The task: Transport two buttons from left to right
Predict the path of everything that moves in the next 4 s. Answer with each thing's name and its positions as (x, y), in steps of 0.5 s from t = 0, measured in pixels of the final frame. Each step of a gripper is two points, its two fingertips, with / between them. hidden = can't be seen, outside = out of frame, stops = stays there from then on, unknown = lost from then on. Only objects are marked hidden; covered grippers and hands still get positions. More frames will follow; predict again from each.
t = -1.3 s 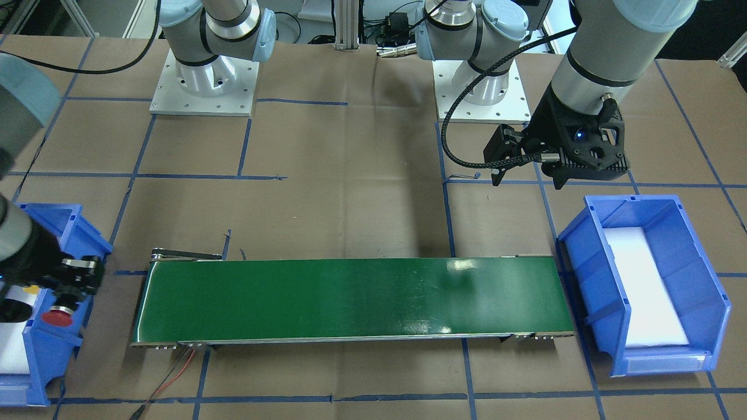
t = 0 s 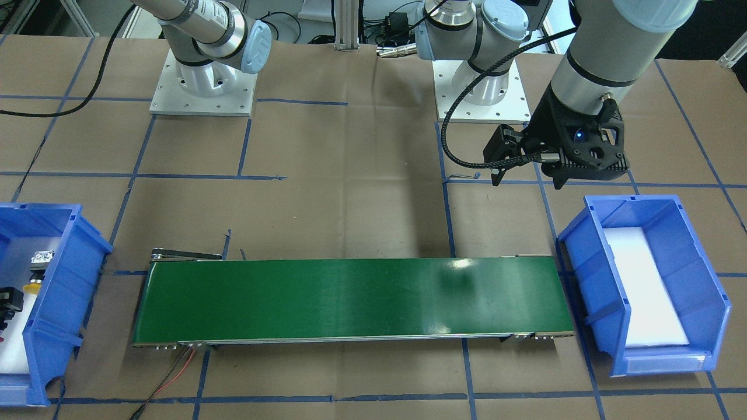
red push button: (5, 312) (7, 322) (9, 329) stops
robot's right gripper: (16, 306)/outside (22, 316)/outside (26, 319)/(2, 322) (30, 321)/outside outside (20, 218)/outside (151, 176)/(86, 166) (206, 154)/(148, 148) (221, 146)/(165, 144)

